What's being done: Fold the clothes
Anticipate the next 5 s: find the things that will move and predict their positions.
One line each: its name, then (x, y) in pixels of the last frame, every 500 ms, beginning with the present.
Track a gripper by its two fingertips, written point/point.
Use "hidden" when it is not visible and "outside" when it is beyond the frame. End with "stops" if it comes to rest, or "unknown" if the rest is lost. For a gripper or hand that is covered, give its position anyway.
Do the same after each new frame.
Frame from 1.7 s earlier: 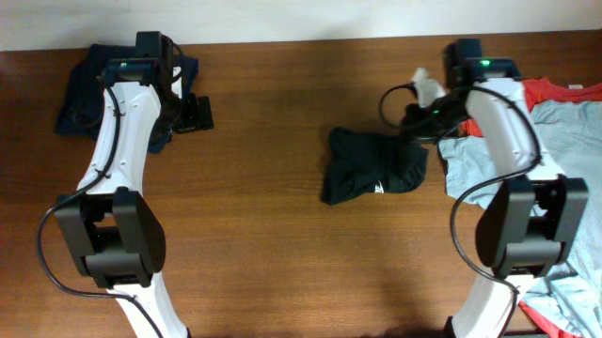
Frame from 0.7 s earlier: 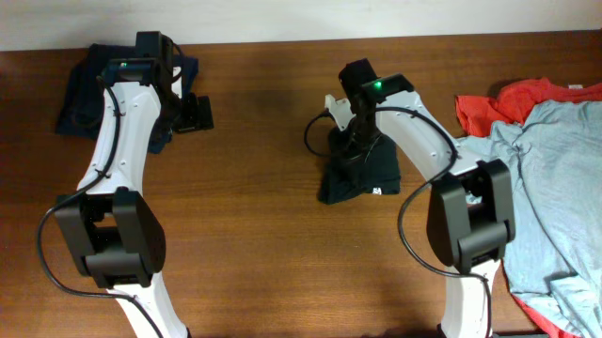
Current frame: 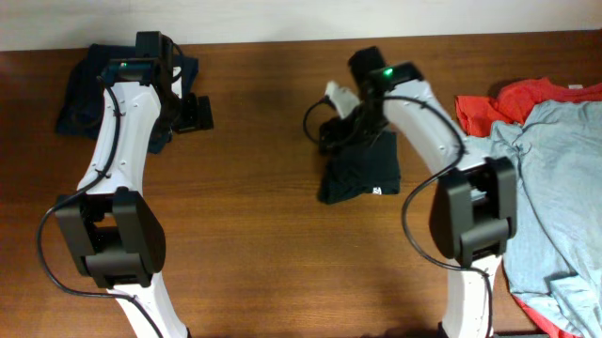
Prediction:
robot's right gripper: (323, 150)/(347, 142) (359, 151)/(359, 151) (339, 188)/(339, 188) (332, 163)/(332, 163) (326, 149)/(326, 149) (320, 149)/(320, 149) (373, 126)/(374, 126) (379, 142)/(380, 143) (378, 130)/(379, 131) (402, 143)/(428, 155) (376, 163)/(399, 168)

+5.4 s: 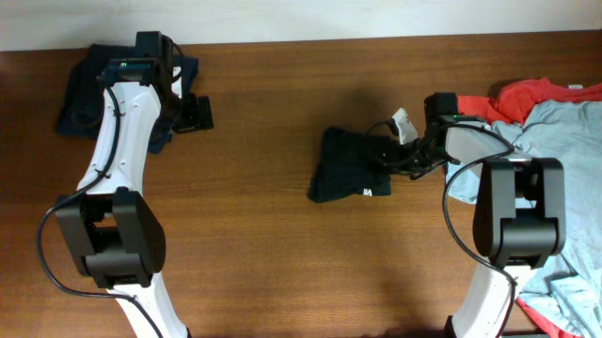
black garment with white logo: (351, 165) (379, 136) (390, 104) (317, 147) (279, 174) (274, 177) (272, 178) (274, 178) (277, 178) (275, 178) (275, 173)
robot's left gripper: (159, 133)/(204, 124) (159, 133)/(204, 124) (159, 133)/(204, 124) (159, 133)/(204, 124) (159, 133)/(204, 124) (159, 133)/(204, 124) (159, 123)/(203, 114) (179, 125)/(209, 117) (208, 153)/(241, 147) (232, 189)/(268, 180) (226, 205)/(263, 190)
robot's right gripper: (373, 168)/(376, 168) (383, 146)/(384, 146) (377, 95)/(378, 94) (290, 181)/(291, 180) (252, 214)/(264, 195) (237, 235)/(259, 199) (289, 141)/(332, 116) (444, 112)/(495, 118) (491, 114)/(542, 130) stops

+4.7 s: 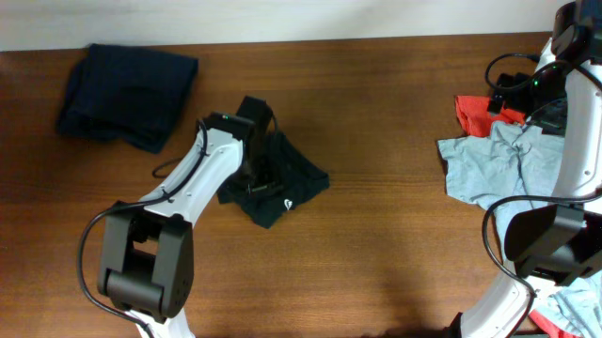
black garment with white logo: (275, 178) (276, 169) (283, 158) (313, 135) (296, 142) (279, 150) (277, 150) (271, 151) (259, 152) stops
robot's left gripper: (232, 198)/(268, 187) (228, 196)/(266, 179) (256, 171)/(257, 170) (310, 115)/(312, 115) (261, 158)/(263, 157) (209, 170)/(243, 153) (246, 140)/(256, 137) (269, 142)/(269, 142) (246, 153)/(246, 153) (252, 127)/(252, 127) (287, 164)/(287, 164)

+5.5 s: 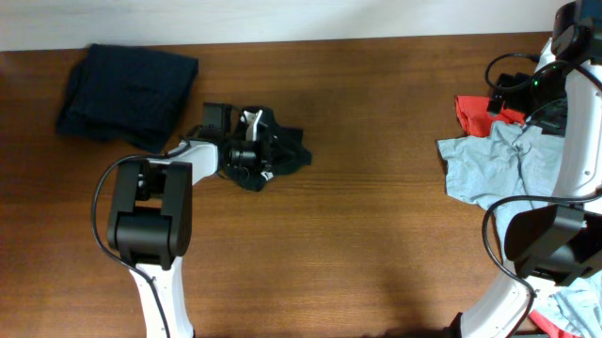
robot's left gripper: (292, 155)/(292, 155) (263, 154)/(263, 154) (260, 184)/(260, 184) (239, 149)/(239, 149) (221, 166)/(221, 166) (218, 160)/(218, 160) (240, 175)/(240, 175) (245, 193)/(245, 193) (245, 200)/(245, 200) (226, 130)/(226, 130) (217, 151)/(217, 151)

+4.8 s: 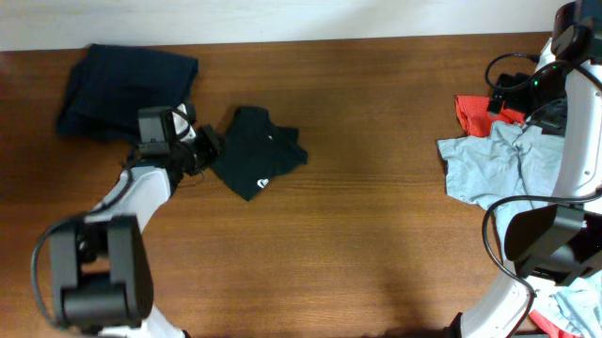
black garment with white logo: (256, 153) (255, 152) (255, 152) (256, 152) (259, 153) (260, 154) (261, 155) (261, 157) (260, 154) (234, 131) (165, 79)
robot's left gripper: (222, 143)/(222, 143) (219, 138)/(219, 138) (192, 119)/(230, 114) (209, 116)/(246, 137) (224, 137)/(259, 157) (228, 142)/(263, 159) (232, 149)/(262, 163) (231, 151)/(263, 166) (250, 162)/(253, 163) (230, 109)/(235, 112) (156, 57)/(164, 59)

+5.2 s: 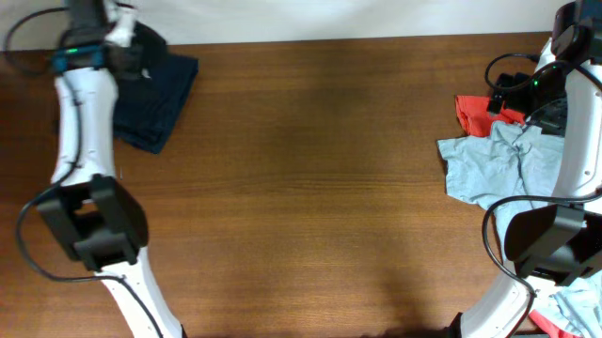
black garment with white logo: (137, 58) (134, 86) stops
robot's left gripper: (112, 55)/(120, 56) (123, 76)/(130, 77) (111, 83)/(149, 85) (87, 49)/(123, 46) (133, 80)/(133, 80) (144, 94)/(144, 94) (127, 45)/(127, 45) (140, 70)/(140, 70) (122, 42)/(123, 41) (123, 74)/(123, 73) (113, 71)/(114, 70)

